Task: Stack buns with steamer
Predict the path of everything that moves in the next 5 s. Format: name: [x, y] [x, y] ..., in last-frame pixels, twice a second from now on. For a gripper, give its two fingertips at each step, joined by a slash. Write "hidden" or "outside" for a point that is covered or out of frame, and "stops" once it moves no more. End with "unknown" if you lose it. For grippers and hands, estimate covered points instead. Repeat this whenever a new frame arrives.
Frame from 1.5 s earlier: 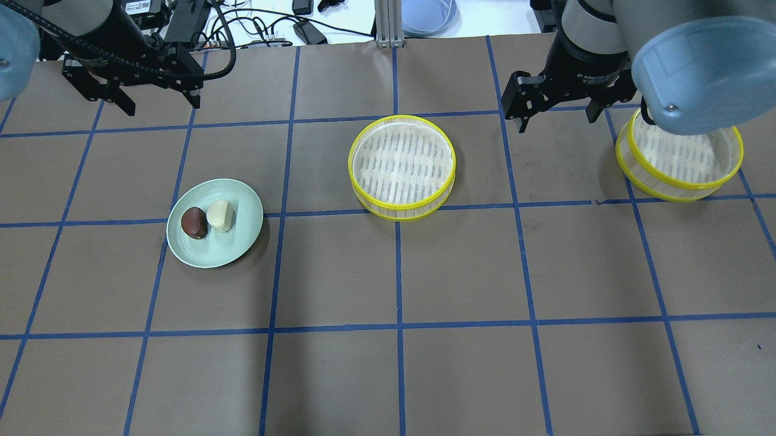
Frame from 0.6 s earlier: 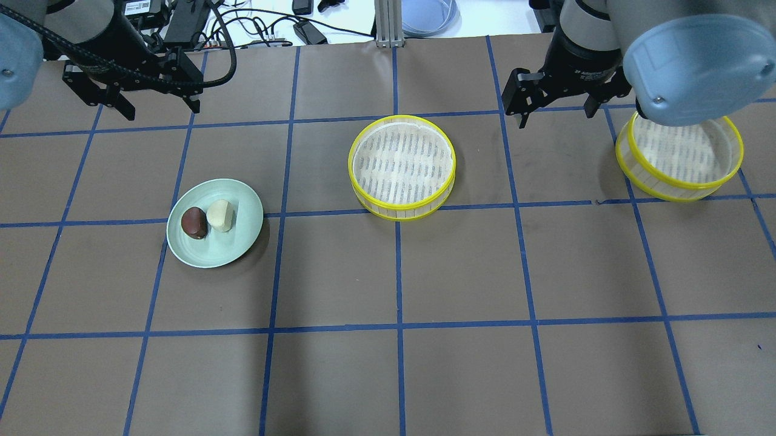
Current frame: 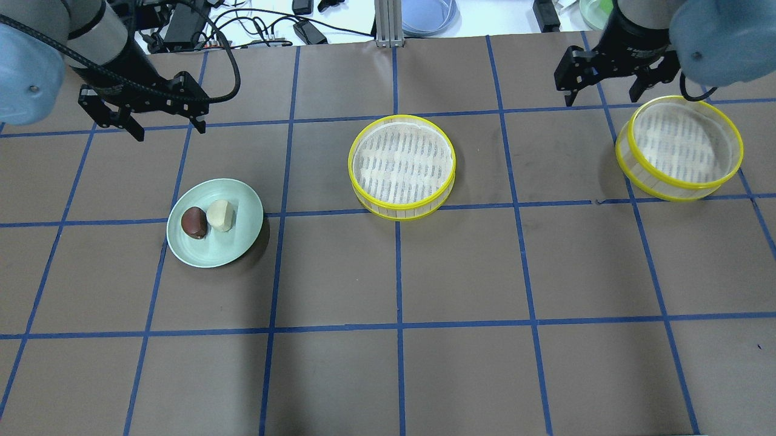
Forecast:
white bun: [219, 216] [219, 216] [219, 216] [219, 216] [218, 215] [246, 143] [324, 125] [360, 152] [360, 162] [365, 168] [365, 168]
yellow-rimmed steamer tray: [679, 149] [679, 149] [679, 149] [679, 149] [679, 149] [679, 149] [685, 156] [692, 143] [684, 123] [678, 116] [623, 107]
robot's left gripper: [152, 146]/[206, 139] [171, 170]/[218, 166] [188, 194]/[229, 191] [206, 213]/[237, 212] [219, 206]/[226, 205] [243, 140]/[248, 139] [322, 119]/[325, 117] [359, 149]/[362, 147] [354, 159]/[374, 146] [338, 145]/[373, 122] [256, 113]/[302, 102]
robot's right gripper: [593, 100]/[651, 98] [691, 104]/[744, 103] [724, 125]/[768, 120] [717, 137]/[756, 131] [718, 145]/[749, 141] [724, 152]/[745, 149] [732, 152]/[736, 151] [743, 138]/[748, 138] [738, 118]/[743, 118] [740, 112]/[745, 111] [685, 99]/[690, 99]

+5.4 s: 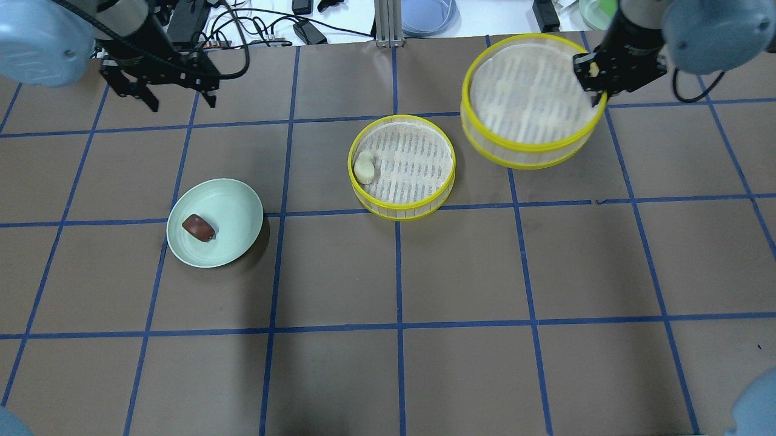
brown bun: [199, 228] [199, 228] [199, 228] [199, 228] [202, 226] [205, 224] [204, 211] [197, 186] [204, 149] [285, 102] [351, 118]
yellow-rimmed steamer tray: [533, 102] [489, 115] [444, 128] [400, 141] [398, 144] [399, 147] stops
robot's left gripper: [152, 112]/[205, 107] [142, 169]/[191, 160] [180, 216]/[223, 202] [184, 226]/[225, 212] [181, 223]/[221, 208] [198, 224]/[215, 217] [200, 201]/[204, 199] [194, 182]/[197, 181] [198, 144]/[201, 142] [275, 94]/[277, 91] [350, 113]/[352, 110]
robot's right gripper: [589, 105]/[594, 105] [478, 145]/[482, 146] [457, 152]/[461, 153] [449, 158]/[453, 159] [450, 159]/[454, 160] [451, 161]/[455, 162] [452, 165]/[456, 166] [450, 164]/[457, 166] [441, 137]/[475, 146] [493, 124]/[550, 126] [532, 142]/[600, 134]

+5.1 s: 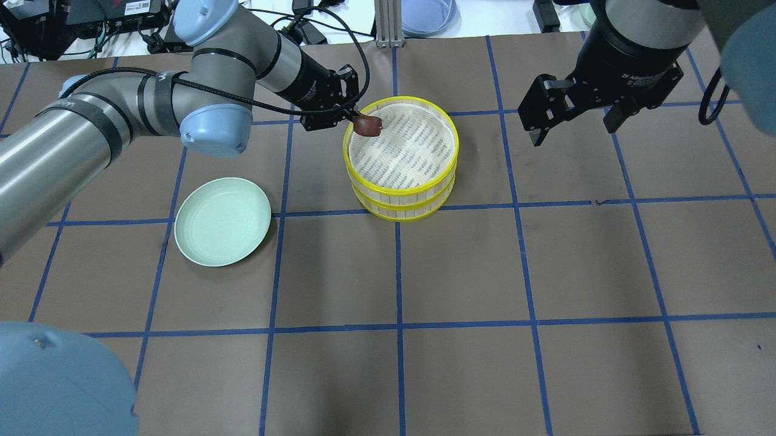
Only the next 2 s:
brown bun: [367, 125] [377, 129] [382, 127] stops
robot's left gripper: [358, 120]/[360, 117] [357, 130]/[373, 111] [308, 109]/[345, 80] [199, 104]/[247, 91] [131, 117]/[192, 109]
robot's right gripper: [535, 141]/[603, 130] [539, 131]/[606, 119] [539, 129]/[606, 116] [541, 101]/[607, 86] [542, 98]/[607, 82]

